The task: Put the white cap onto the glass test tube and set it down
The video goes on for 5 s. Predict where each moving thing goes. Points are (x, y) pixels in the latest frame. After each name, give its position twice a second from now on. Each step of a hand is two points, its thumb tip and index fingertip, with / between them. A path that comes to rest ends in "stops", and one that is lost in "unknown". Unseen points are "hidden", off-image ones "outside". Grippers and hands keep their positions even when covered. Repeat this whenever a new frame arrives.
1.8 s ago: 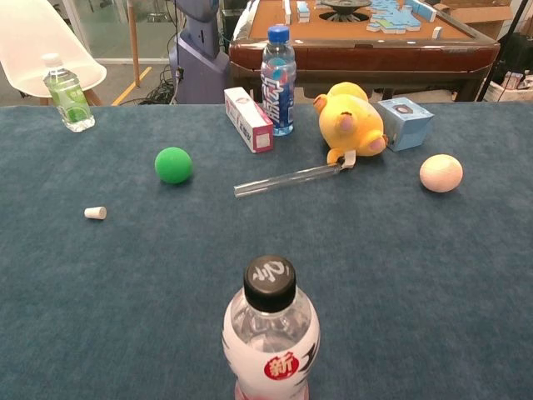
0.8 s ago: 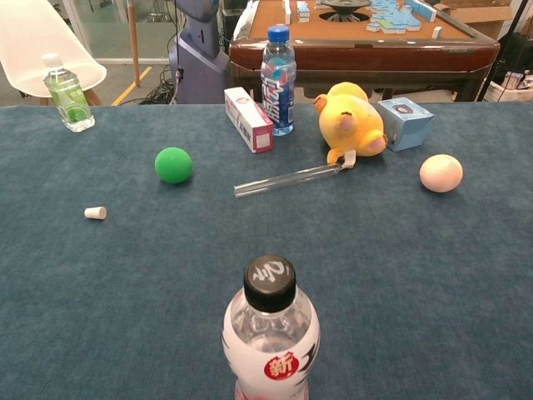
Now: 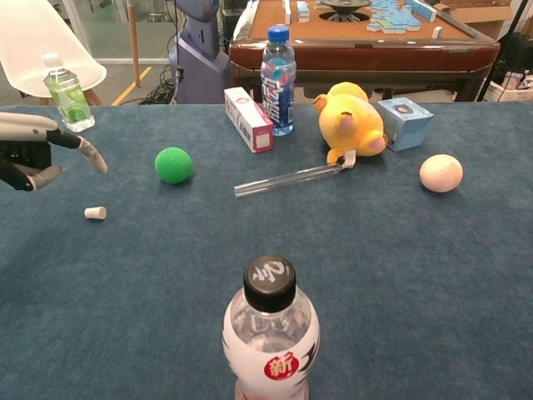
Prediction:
white cap: (96, 213) (96, 213) (94, 213) (90, 213) (76, 209) stops
left robot hand: (62, 169)/(105, 172) (82, 202)/(121, 203) (76, 208)/(112, 210) (65, 211)/(100, 214) (42, 204)/(79, 208) (43, 191)/(82, 192) (61, 198)/(86, 188) (71, 206)/(87, 192) (73, 210)/(85, 199) stops

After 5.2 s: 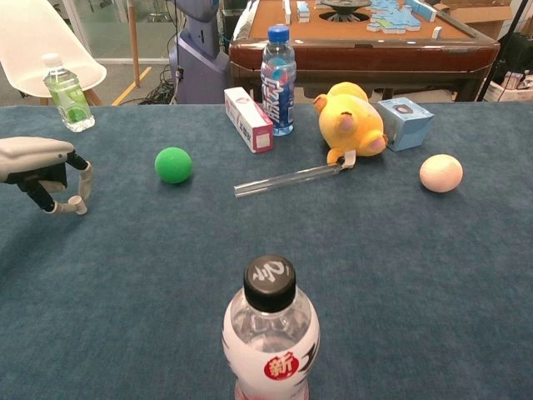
white cap: (78, 205) (80, 187) (73, 180) (65, 177) (55, 177) (48, 179) (46, 183) (46, 186) (45, 187) (40, 162) (40, 98)
glass test tube: (288, 180) (288, 180) (288, 180) (288, 180) (288, 180) (288, 180) (288, 180) (291, 183) (294, 183) (278, 177) (254, 148)
left robot hand: (77, 208)/(82, 198) (77, 188)/(84, 178) (71, 182)/(79, 172) (62, 178)/(71, 168) (52, 179)/(61, 169) (46, 181)/(54, 171) (43, 185)/(51, 174) (43, 188)/(52, 177) (42, 189)/(50, 178) (37, 162)/(46, 151) (32, 97)/(42, 88)
right robot hand: outside outside (445, 134)/(422, 117) (343, 148)/(326, 136) (313, 167)/(300, 156) (297, 175)/(287, 164) (289, 185)/(280, 172) (290, 188)/(287, 177) (292, 189)/(291, 179) (277, 182)/(277, 173) (255, 154)/(257, 147)

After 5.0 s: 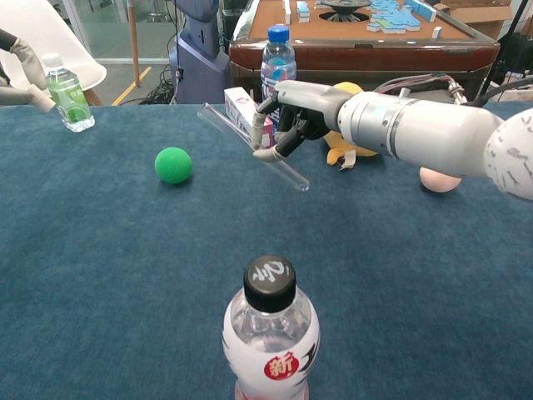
white cap: (40, 98) (65, 78) (94, 88) (107, 102) (112, 109) (117, 116) (115, 115) (117, 162) (189, 185) (203, 212) (206, 212)
glass test tube: (254, 148) (201, 161) (183, 172) (178, 174) (177, 175) (175, 175) (174, 173) (201, 174) (261, 183) (270, 206) (267, 204)
left robot hand: (32, 97)/(42, 88) (57, 78)/(67, 67) (86, 88)/(97, 77) (100, 102)/(111, 91) (105, 110)/(116, 99) (111, 118)/(121, 105) (115, 118)/(122, 107) (102, 110)/(135, 76) (72, 124)/(105, 92) (67, 134)/(99, 102) (67, 135)/(98, 103)
right robot hand: (255, 154)/(257, 147) (203, 170)/(206, 163) (185, 181)/(188, 174) (180, 183)/(184, 175) (178, 184)/(182, 176) (175, 183)/(180, 176) (174, 181)/(178, 173) (198, 177)/(202, 170) (256, 187)/(258, 178) (265, 211)/(266, 201) (275, 214)/(260, 181)

